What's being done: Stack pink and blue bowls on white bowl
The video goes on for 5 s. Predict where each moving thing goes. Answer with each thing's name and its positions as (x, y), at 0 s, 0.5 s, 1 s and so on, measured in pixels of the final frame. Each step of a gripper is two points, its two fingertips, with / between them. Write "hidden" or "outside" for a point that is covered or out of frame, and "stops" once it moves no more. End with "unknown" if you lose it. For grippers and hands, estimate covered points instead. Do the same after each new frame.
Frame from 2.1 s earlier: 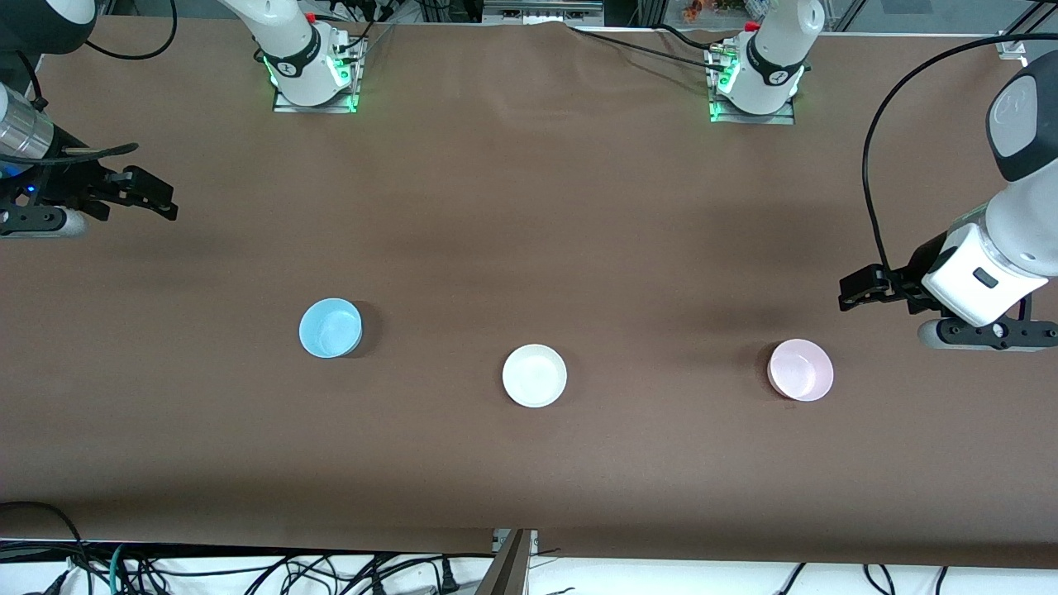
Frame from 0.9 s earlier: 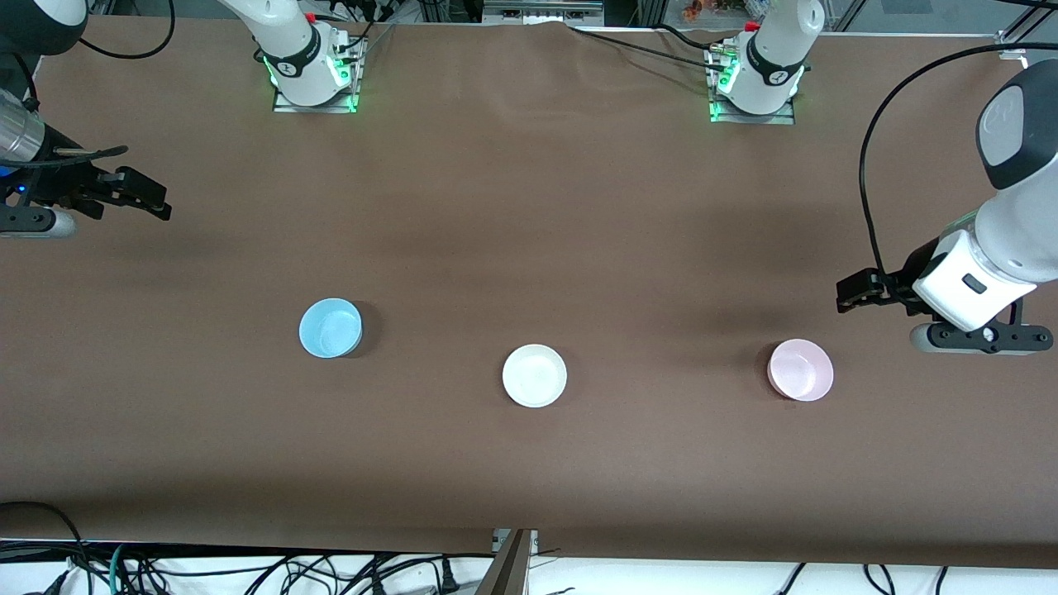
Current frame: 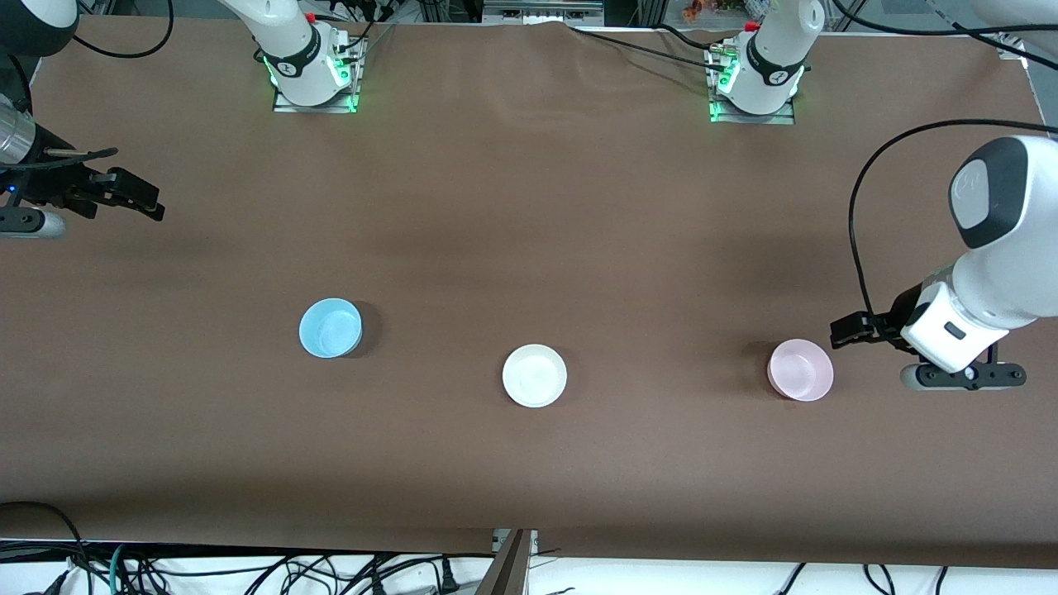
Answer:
robot's left gripper: (833, 343)/(890, 342) (811, 368)/(863, 368) (795, 375)/(844, 374) (782, 373)/(829, 372) (766, 368)/(811, 367) (758, 366)/(802, 366) (747, 364)/(793, 367) (743, 368)/(786, 371) (748, 369)/(786, 372) (752, 370)/(786, 372) (759, 370)/(776, 372)
robot's right gripper: (97, 214)/(158, 216) (96, 214)/(157, 216) (96, 214)/(157, 216) (96, 214)/(157, 216) (90, 214)/(150, 217) (91, 215)/(151, 219) (127, 231)/(182, 233) (157, 241)/(211, 240) (193, 252)/(248, 250) (211, 281)/(264, 278) (246, 318)/(292, 313)

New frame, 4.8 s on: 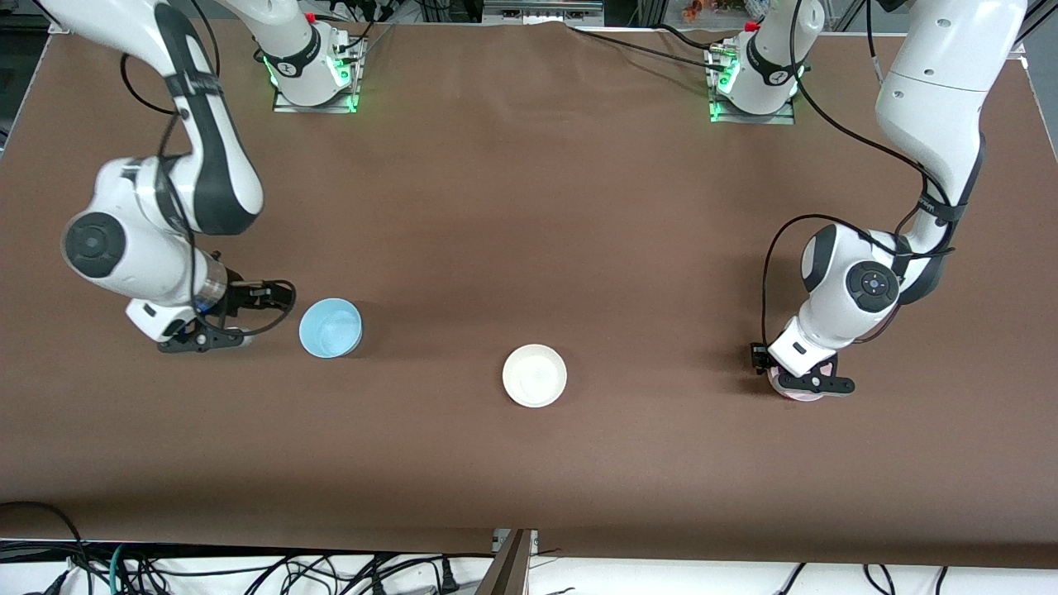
blue bowl: (331, 327) (331, 327) (331, 327) (331, 327) (332, 327) (330, 329) (313, 328) (275, 313) (259, 305) (243, 296) (233, 291)
pink bowl: (800, 370) (800, 371) (802, 373) (802, 378) (795, 377) (748, 363) (696, 346) (651, 335) (614, 339) (578, 343) (555, 344)
robot's left gripper: (757, 370)/(779, 372) (763, 371)/(772, 372) (771, 373)/(772, 373) (770, 378)/(772, 378) (759, 380)/(760, 380) (717, 369)/(719, 369) (661, 352)/(662, 352) (618, 341)/(620, 341) (571, 351)/(572, 350) (550, 366)/(551, 365) (534, 372)/(535, 371)
robot's right gripper: (237, 312)/(285, 307) (265, 324)/(306, 320) (280, 330)/(314, 327) (294, 328)/(322, 326) (303, 327)/(318, 326) (306, 329)/(307, 329) (281, 333)/(282, 333) (233, 312)/(234, 312) (200, 295)/(201, 295) stops

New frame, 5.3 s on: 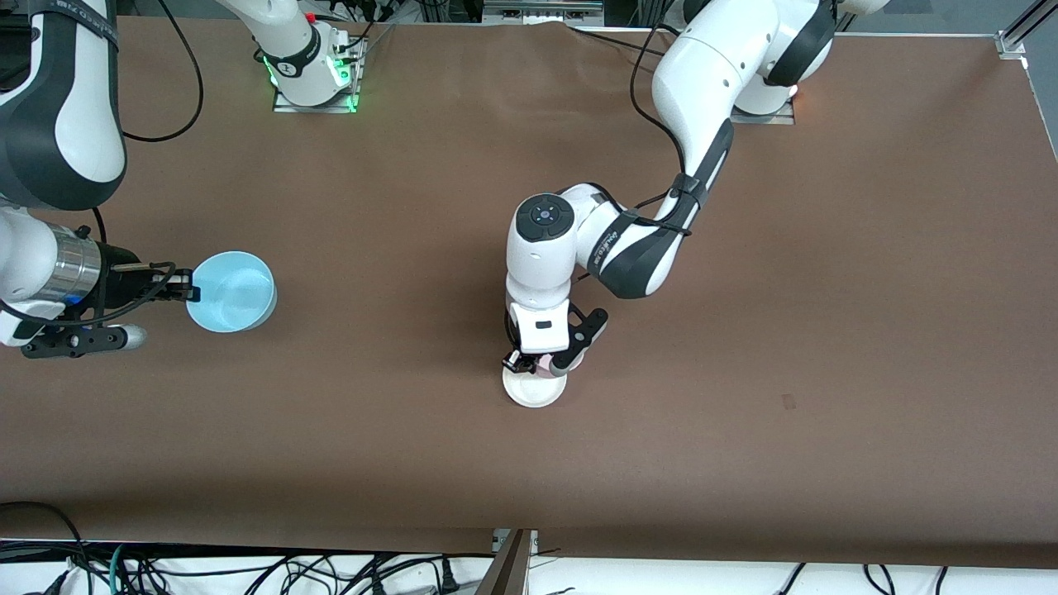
blue bowl: (231, 291) (221, 293) (216, 293) (213, 298) (216, 306) (219, 313) (222, 319) (222, 319) (227, 321) (232, 332) (226, 342)
pink bowl: (550, 342) (547, 340) (544, 339) (545, 341) (545, 342) (544, 344) (543, 347) (542, 360) (541, 364) (544, 361) (547, 358)
robot's left gripper: (528, 368)/(528, 367) (524, 369)/(525, 368) (522, 369)/(523, 368) (523, 371)/(524, 370) (527, 375)/(528, 374) (526, 375)/(527, 375) (522, 378)/(523, 377) (525, 391)/(526, 390) (523, 392)/(524, 391) (522, 387)/(523, 386) (525, 377)/(526, 376)
robot's right gripper: (195, 295)/(196, 295) (185, 296)/(186, 296) (181, 296)/(182, 296) (178, 300)/(180, 300) (186, 316)/(187, 316) (189, 319)/(190, 319) (188, 319)/(189, 319) (189, 320)/(190, 320) (192, 320)/(193, 320) (205, 339)/(206, 339) (195, 340)/(196, 340)

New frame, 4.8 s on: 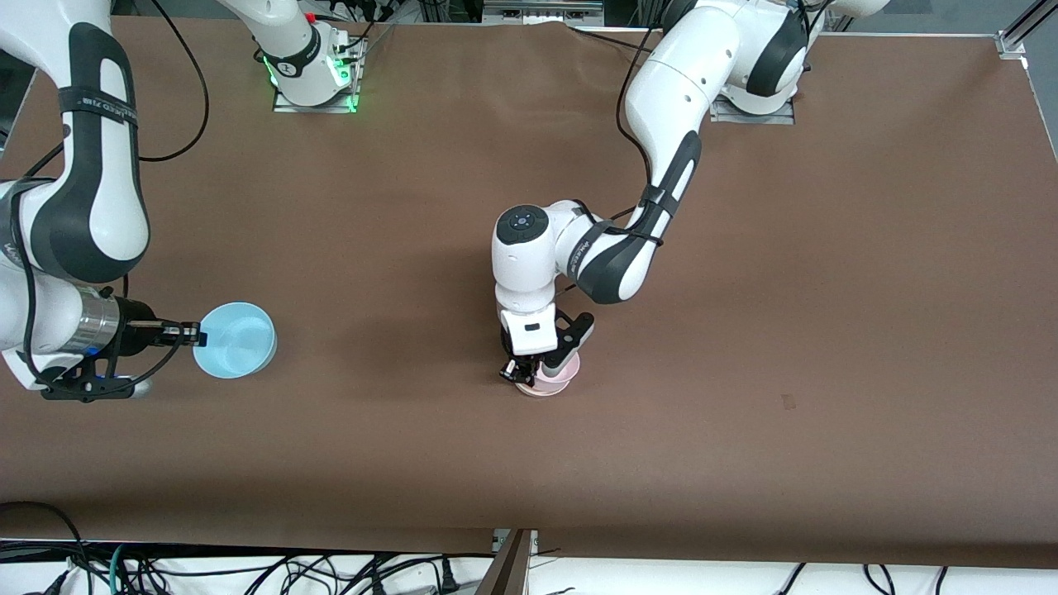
blue bowl: (235, 340) (215, 344) (201, 345) (255, 356) (305, 375) (335, 377) (440, 377) (511, 371) (534, 366) stops
robot's left gripper: (526, 382)/(527, 381) (524, 378)/(528, 374) (517, 386)/(533, 367) (530, 377)/(537, 369) (545, 358)/(545, 358) (596, 345)/(596, 345) (686, 326)/(687, 326) (781, 314)/(796, 313) (811, 308)/(862, 310) (832, 307)/(898, 312) (831, 307)/(897, 312)
robot's right gripper: (202, 340)/(203, 340) (184, 341)/(185, 341) (168, 343)/(169, 343) (230, 350)/(231, 350) (280, 370)/(281, 371) (299, 368)/(300, 368) (417, 364)/(417, 365) (493, 352)/(494, 353) (513, 347)/(514, 348) stops

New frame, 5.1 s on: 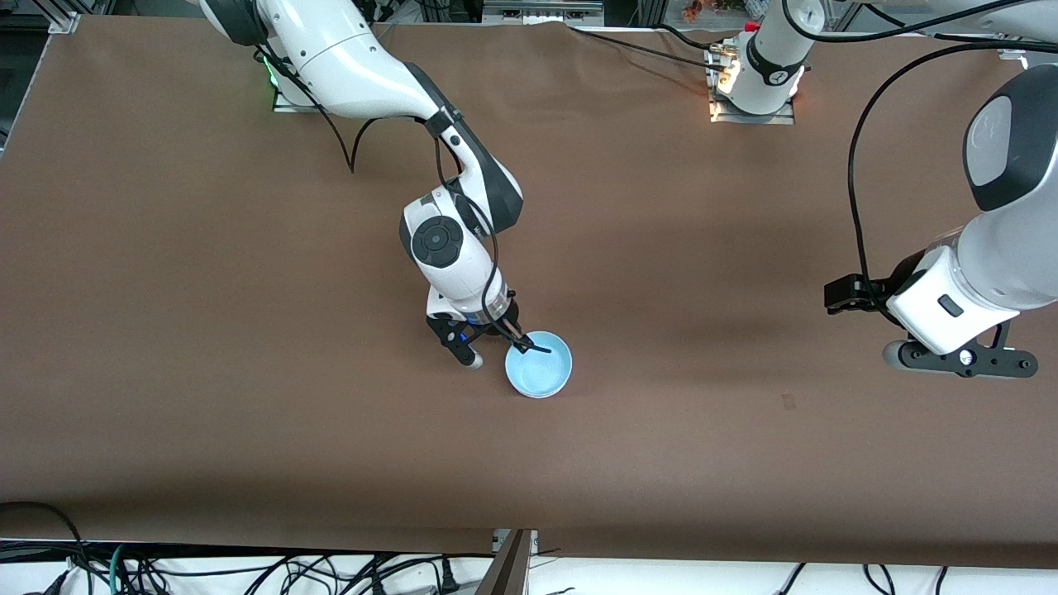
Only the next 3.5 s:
robot's left gripper: (831, 307)/(897, 312) (833, 307)/(902, 312) (843, 314)/(913, 319) (862, 309)/(929, 315) (862, 271)/(927, 280) (908, 252)/(974, 267) (877, 227)/(943, 240) (876, 213)/(942, 226)
robot's right gripper: (520, 344)/(521, 345) (520, 344)/(520, 345) (516, 342)/(522, 348) (489, 339)/(517, 368) (376, 345)/(415, 374) (183, 281)/(233, 302) (85, 215)/(141, 226) (87, 215)/(148, 223)

